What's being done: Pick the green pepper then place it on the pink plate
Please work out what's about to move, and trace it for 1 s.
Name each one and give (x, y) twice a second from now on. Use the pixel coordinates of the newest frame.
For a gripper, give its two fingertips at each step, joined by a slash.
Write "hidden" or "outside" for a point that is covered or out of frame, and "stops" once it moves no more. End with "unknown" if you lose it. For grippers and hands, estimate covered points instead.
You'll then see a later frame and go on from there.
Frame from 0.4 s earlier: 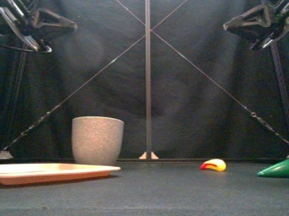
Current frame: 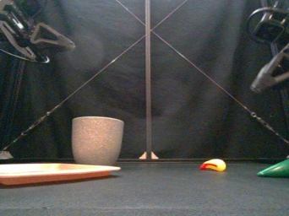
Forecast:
left gripper: (75, 46)/(73, 49) (76, 52)/(75, 55) (77, 53)/(75, 55)
right gripper: (252, 88)/(257, 92) (278, 129)/(286, 129) (287, 156)/(287, 158)

